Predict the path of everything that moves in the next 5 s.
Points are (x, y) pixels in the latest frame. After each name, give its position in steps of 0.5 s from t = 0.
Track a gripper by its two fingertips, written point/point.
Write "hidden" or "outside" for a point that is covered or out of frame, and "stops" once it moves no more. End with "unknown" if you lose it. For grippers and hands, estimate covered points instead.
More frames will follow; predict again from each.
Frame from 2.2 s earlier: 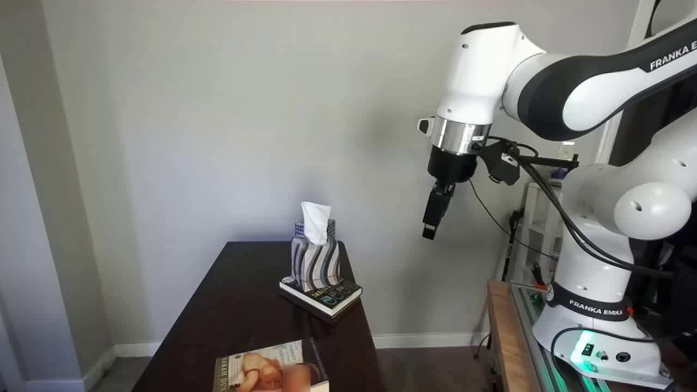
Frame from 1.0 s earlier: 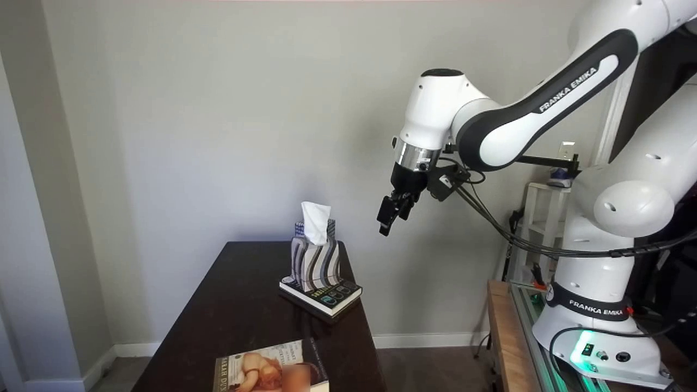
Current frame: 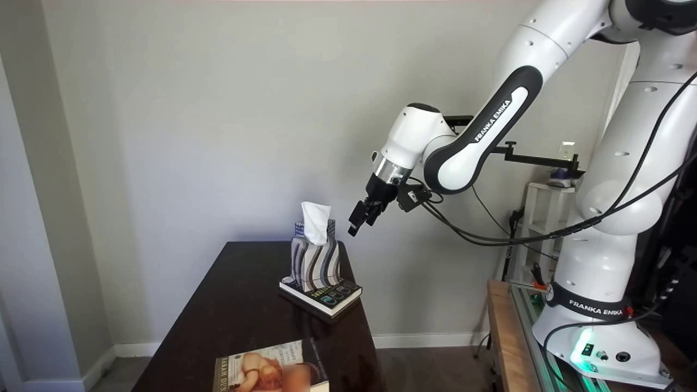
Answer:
striped tissue box: (315, 262) (315, 262) (315, 262) (315, 262) (315, 262) (315, 262) (306, 264) (297, 265) (289, 270) (283, 293) (280, 307)
gripper: (368, 224)/(351, 233) (361, 214)/(349, 226) (345, 222)/(341, 239) (331, 227)/(331, 245) (323, 235)/(324, 254) (319, 248)/(320, 265) (314, 257)/(314, 264) (300, 258)/(301, 260) (286, 258)/(286, 260) (280, 280)/(281, 283) (271, 272)/(270, 285)

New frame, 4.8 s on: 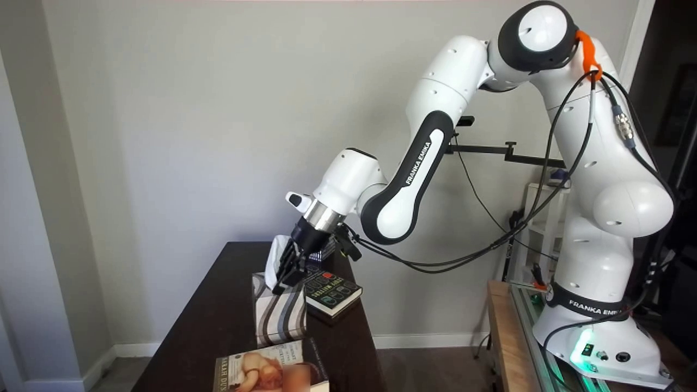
black hardcover book: (320, 290) (320, 290) (320, 290) (320, 290) (320, 290) (320, 290) (320, 290) (320, 288) (318, 283) (321, 278) (325, 275)
gripper: (275, 284)/(276, 292) (278, 243)/(274, 260) (321, 236)/(314, 254) (335, 263)/(328, 283) (336, 273)/(330, 295) (337, 287)/(333, 310) (331, 286)/(326, 310) (335, 287)/(328, 310) (339, 278)/(334, 302) (352, 273)/(348, 297) (363, 264)/(358, 286)

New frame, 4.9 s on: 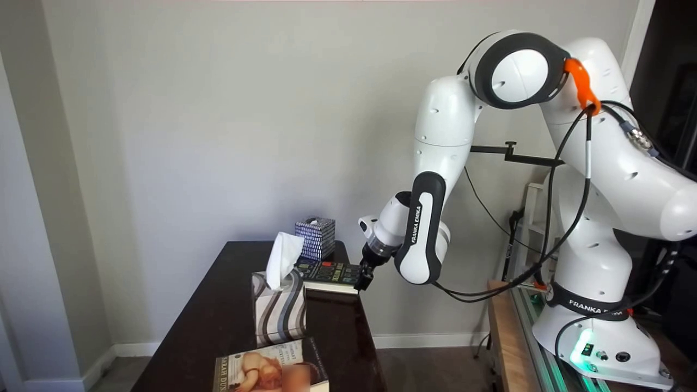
gripper: (361, 266)/(356, 288) (368, 262)/(363, 283) (365, 257)/(359, 276) (374, 249)/(370, 258) (380, 257)/(380, 257) (370, 254)/(370, 254) (358, 259)/(358, 259) (351, 262)/(351, 262) (345, 265)/(345, 265) (337, 257)/(337, 257) (331, 259)/(331, 259)

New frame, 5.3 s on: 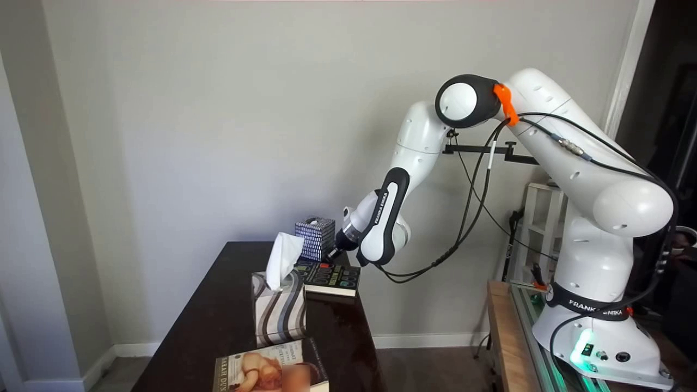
gripper: (326, 262)/(326, 262) (317, 267)/(317, 267) (311, 268)/(311, 268) (320, 248)/(320, 248) (334, 258)/(333, 259) (351, 274)/(349, 278) (347, 281)/(346, 298) (335, 297)/(336, 322) (310, 314)/(310, 333) (294, 349)/(294, 353) (295, 356)/(295, 356)

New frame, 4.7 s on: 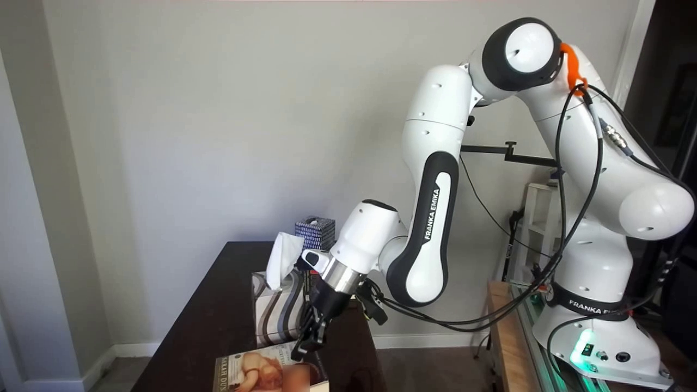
paperback book with portrait cover: (270, 377) (271, 374) (285, 364) (311, 353) (332, 346) (336, 344) stops
gripper: (295, 357)/(295, 357) (295, 354)/(295, 355) (307, 343)/(307, 343) (330, 333)/(330, 334) (349, 327)/(349, 327) (357, 312)/(357, 313) (358, 301)/(361, 313) (370, 289)/(381, 311) (373, 288)/(391, 313) (373, 288)/(391, 314) (377, 294)/(395, 322)

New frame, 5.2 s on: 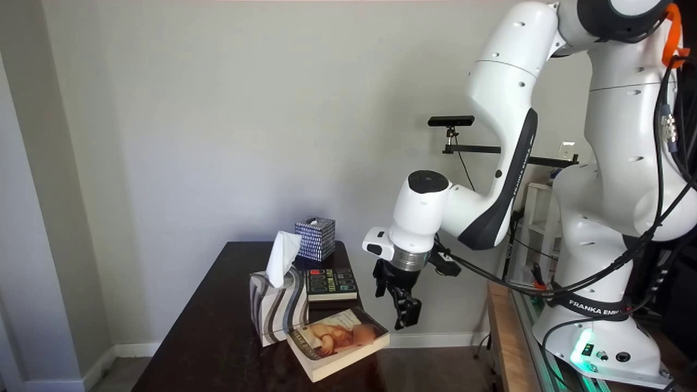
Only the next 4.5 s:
gripper: (379, 296)/(396, 326) (385, 304)/(402, 337) (383, 310)/(400, 344) (375, 318)/(392, 352) (366, 319)/(381, 355) (366, 321)/(380, 357) (365, 321)/(376, 350) (367, 321)/(373, 336) stops

